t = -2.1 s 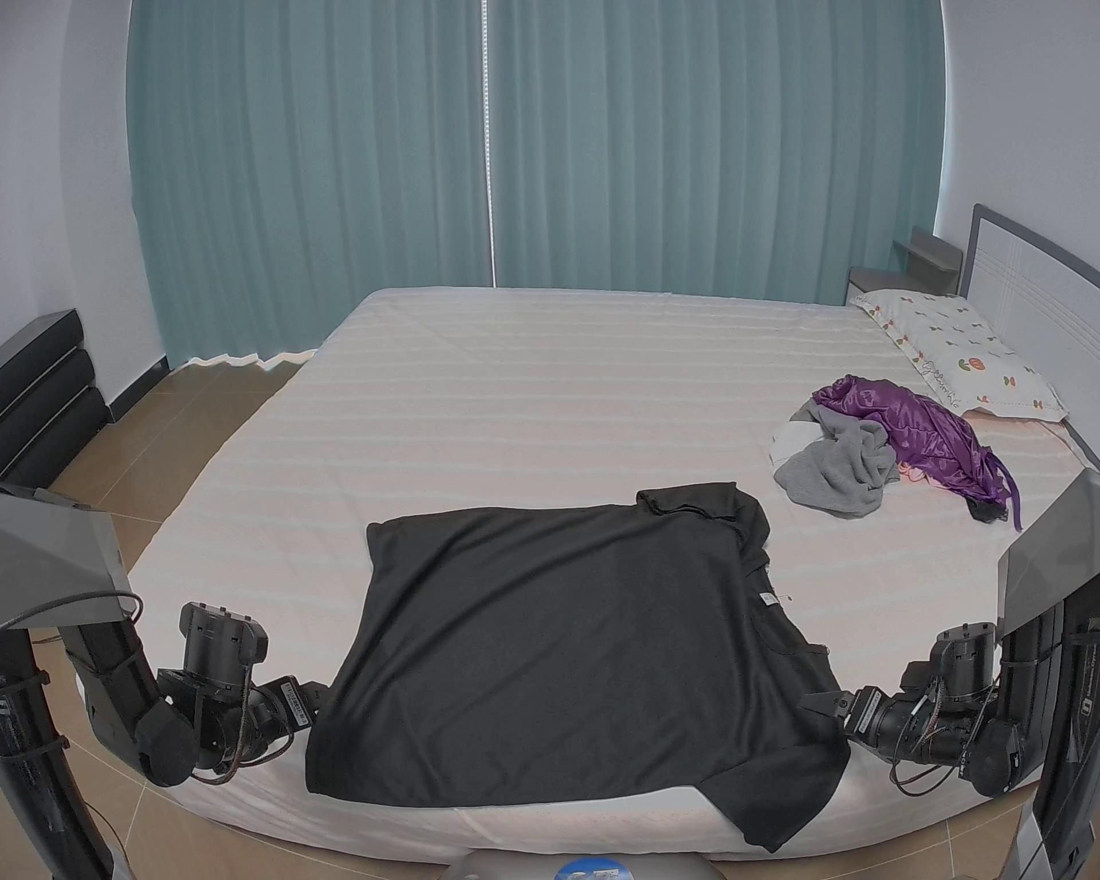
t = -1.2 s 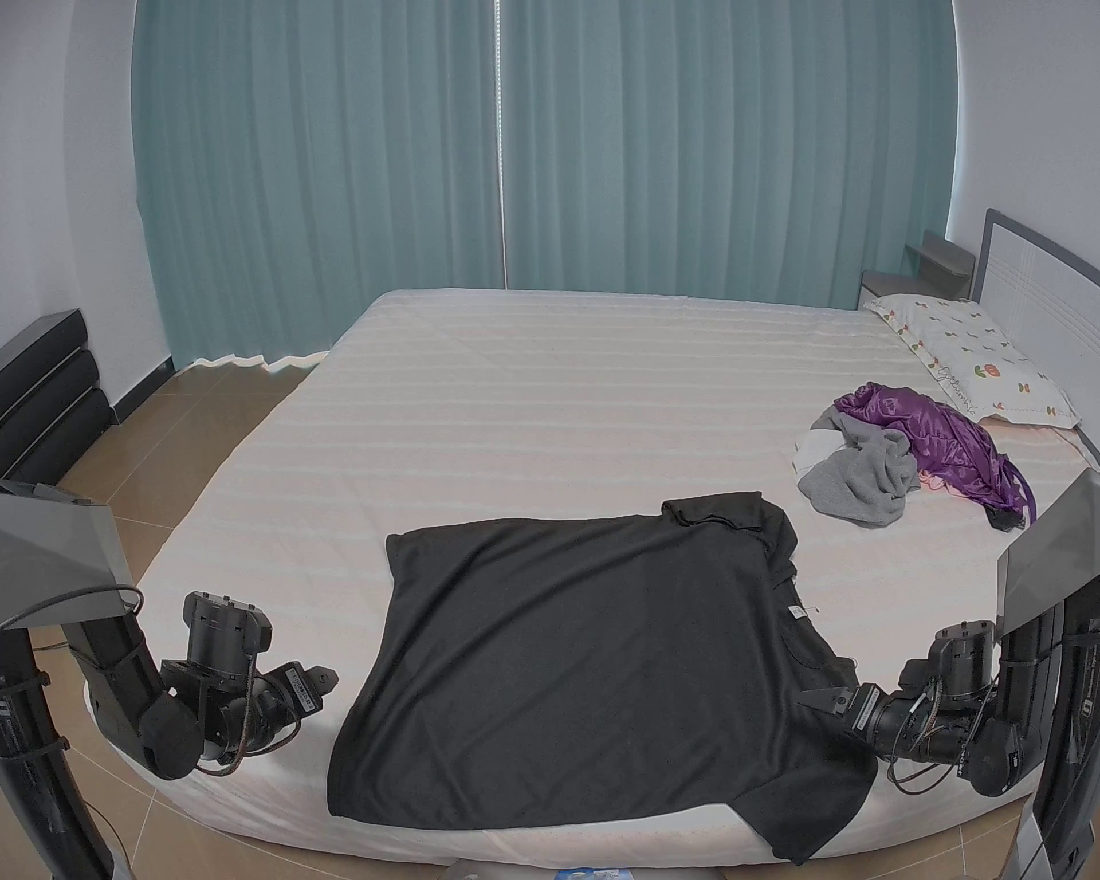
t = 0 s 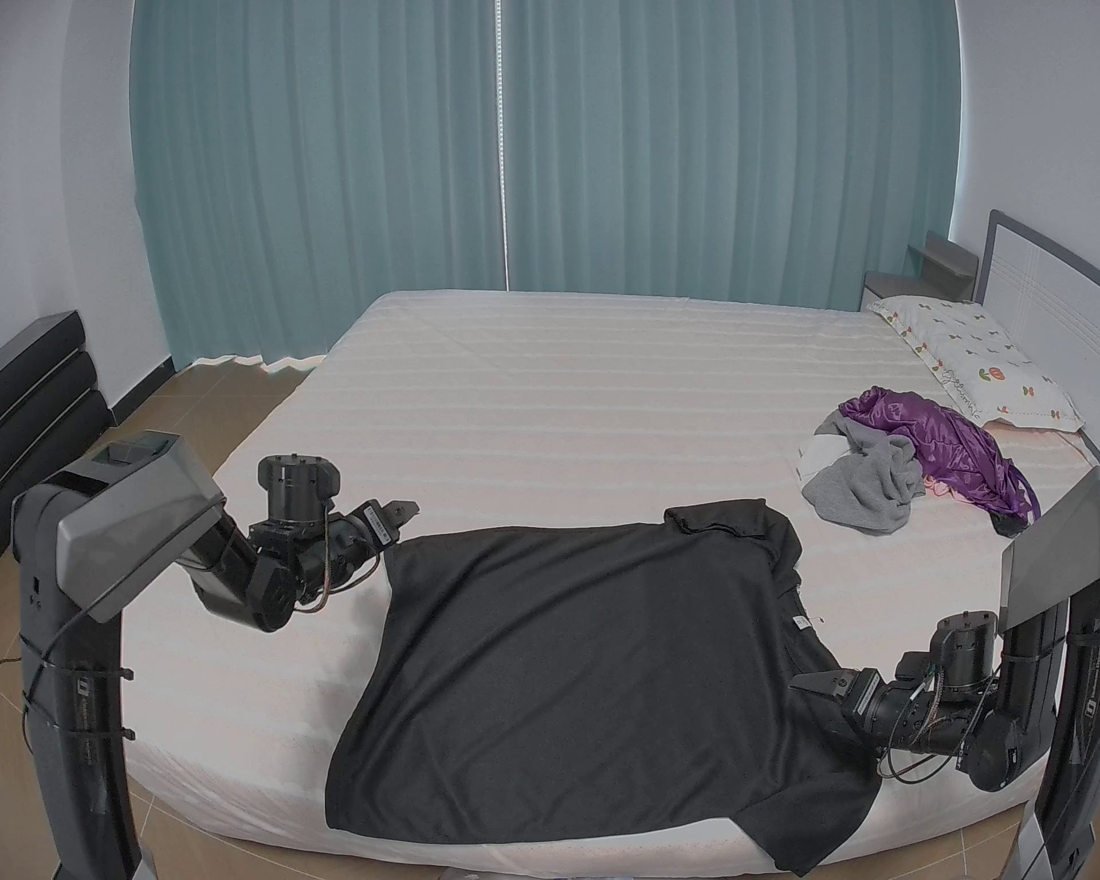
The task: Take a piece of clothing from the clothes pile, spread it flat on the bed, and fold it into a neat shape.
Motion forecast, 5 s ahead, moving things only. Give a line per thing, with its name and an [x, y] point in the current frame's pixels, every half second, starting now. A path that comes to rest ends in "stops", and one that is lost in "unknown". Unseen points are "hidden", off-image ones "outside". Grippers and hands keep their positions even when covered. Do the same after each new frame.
black T-shirt: [610, 682] [610, 682] [610, 682] [607, 680] [603, 676] [599, 675] [598, 675] [598, 675] [599, 674] [602, 665] [605, 641]
robot's left gripper: [374, 531] [403, 526] [394, 538] [395, 536] [383, 508] [369, 507] [370, 511] [371, 514] [372, 514] [371, 500] [365, 486]
robot's right gripper: [828, 708] [821, 716] [821, 719] [821, 719] [820, 718] [820, 679] [794, 566] [787, 518] [780, 531] [799, 501] [809, 469]

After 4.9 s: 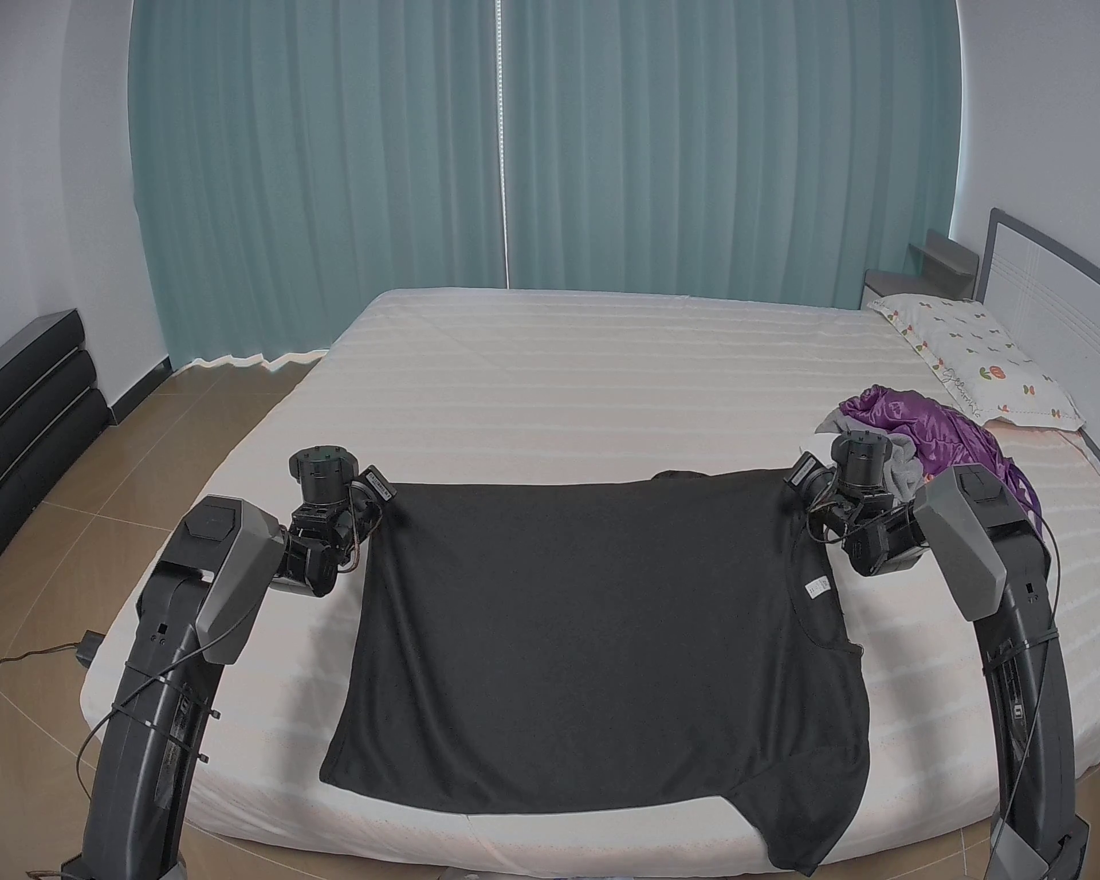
black T-shirt: [605, 643] [604, 640] [603, 648] [602, 650] [602, 650] [602, 647] [603, 636] [600, 615] [589, 605] stops
robot's left gripper: [366, 486] [368, 493] [372, 499] [373, 500] [362, 511] [340, 564] [333, 641] [335, 650] [342, 651] [320, 688] [314, 715]
robot's right gripper: [808, 477] [802, 482] [798, 498] [798, 502] [816, 534] [829, 609] [832, 681] [831, 705] stops

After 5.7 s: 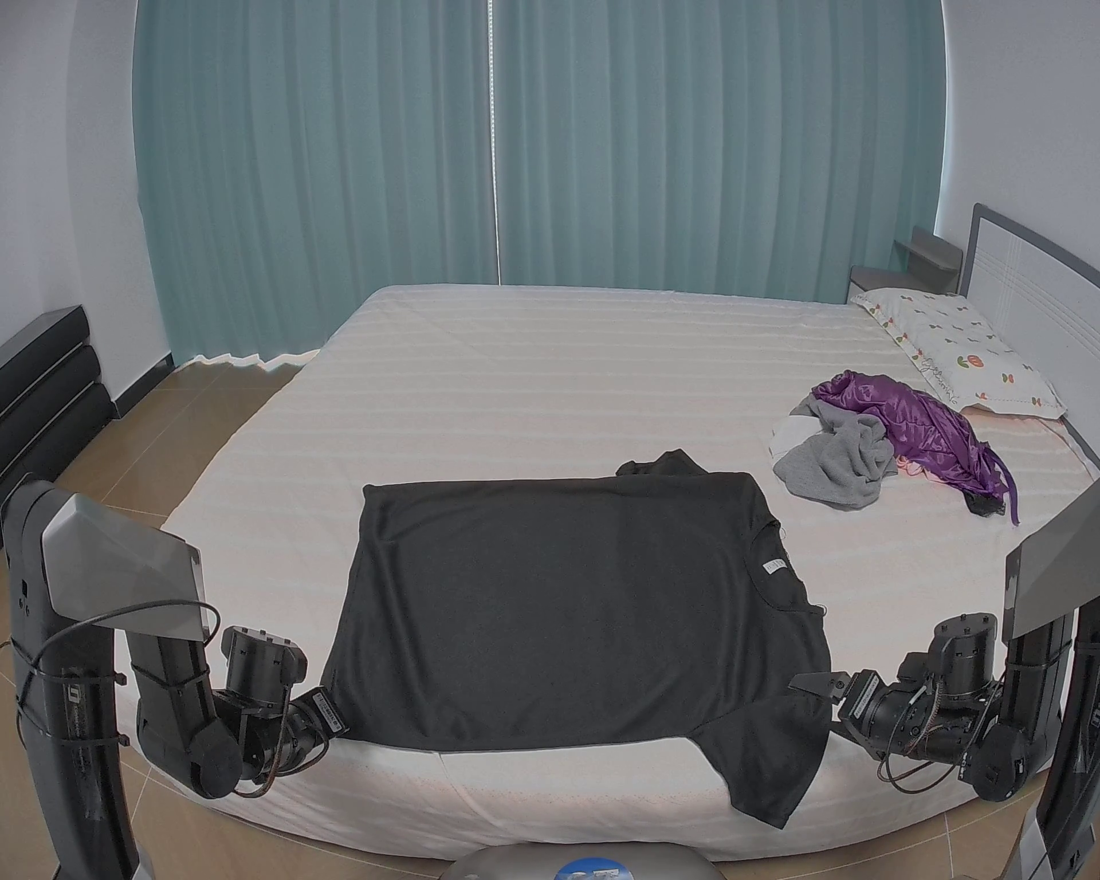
robot's left gripper: [317, 717] [302, 726] [292, 728] [295, 724] stops
robot's right gripper: [830, 709] [830, 708] [833, 708] [834, 710] [829, 691] [826, 645] [812, 619] [817, 641] [817, 707] [819, 718] [850, 726]

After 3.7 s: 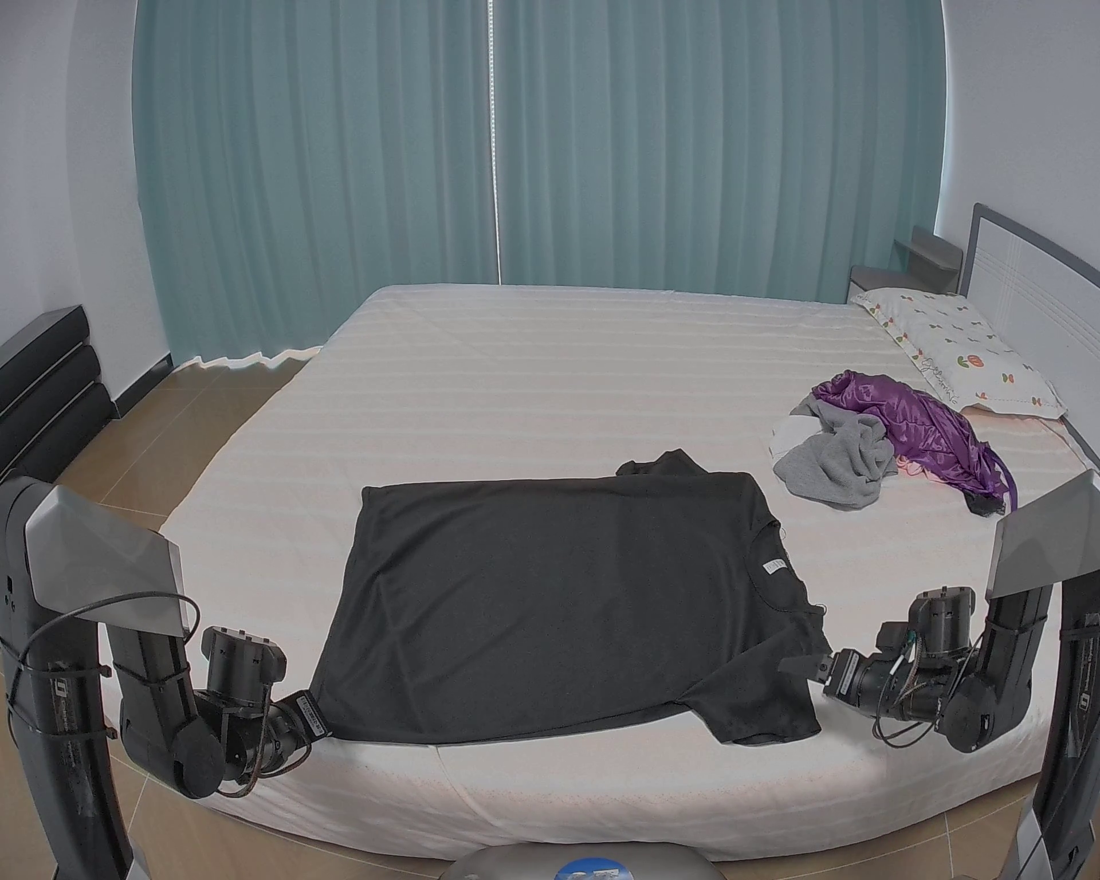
robot's right gripper: [819, 680] [815, 713] [830, 716] [857, 744] [868, 755] [872, 783] [864, 738] [828, 711] [819, 717] [851, 725] [848, 721]

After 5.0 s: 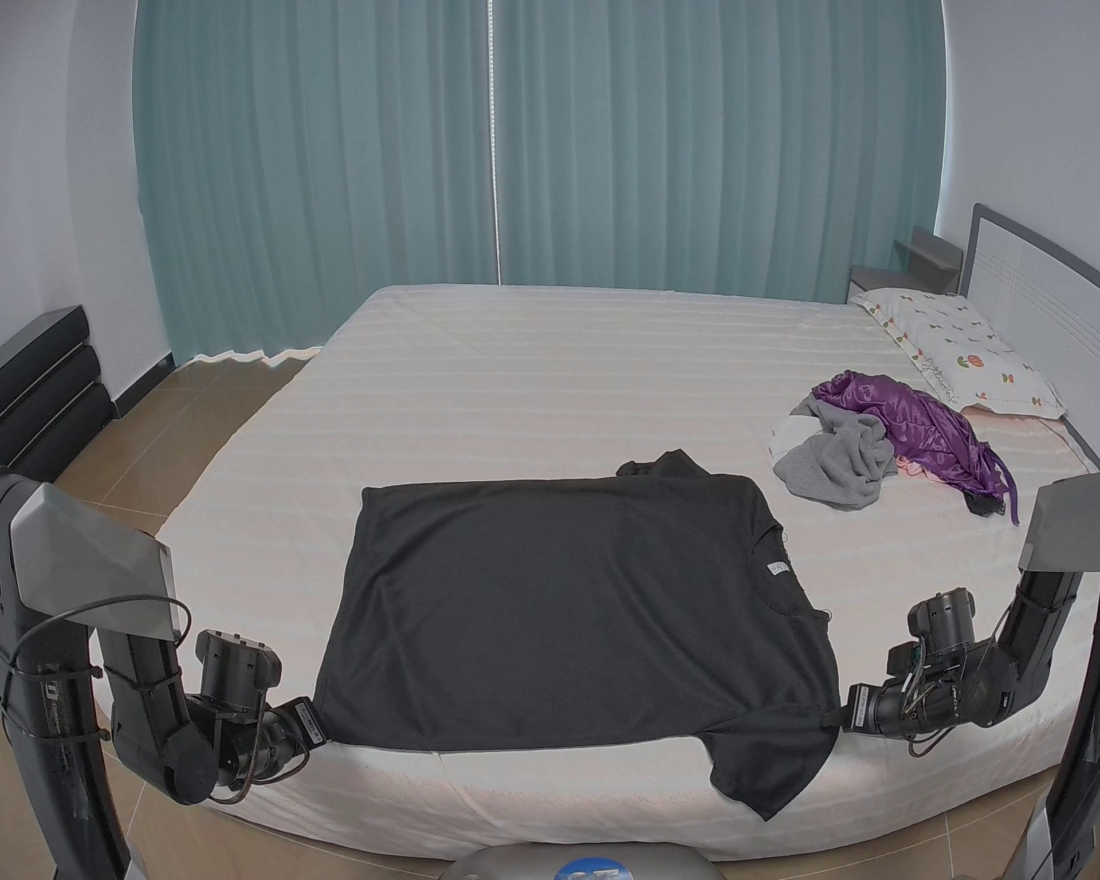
robot's left gripper: [299, 726] [314, 727] [318, 718] stops
robot's right gripper: [848, 721] [836, 711] [840, 711] [837, 719] [840, 719] [840, 722] [834, 710] [824, 699] [827, 659] [817, 644] [826, 672]

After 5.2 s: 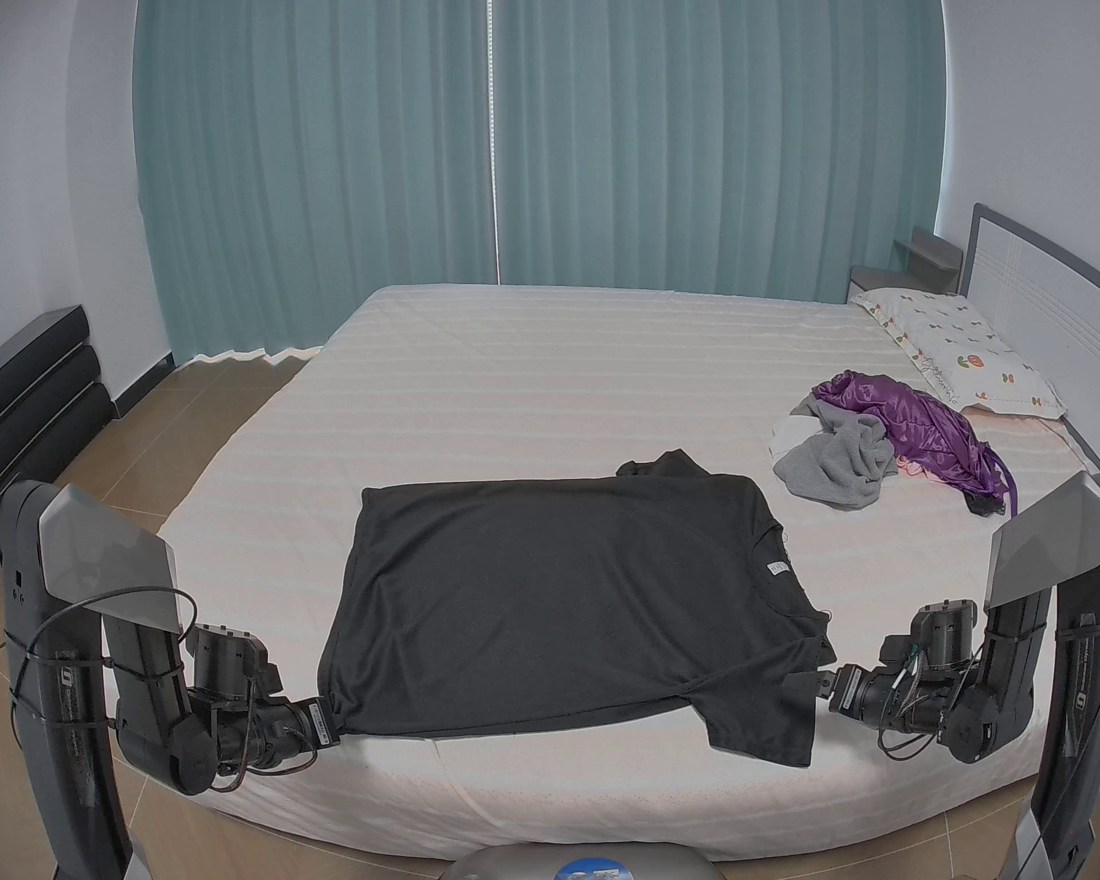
black T-shirt: [581, 603] [581, 603] [581, 603] [581, 604] [583, 605] [583, 608] [586, 623] [587, 638] [589, 649] [589, 660] [588, 664]
robot's left gripper: [326, 720] [326, 720] [326, 720] [326, 720] [314, 708] [305, 705] [299, 728] [291, 751] [290, 765] [281, 784] [277, 787]
robot's right gripper: [825, 694] [811, 701] [810, 701] [831, 705] [857, 716] [867, 730] [883, 747] [889, 758] [897, 775] [902, 788] [908, 785]

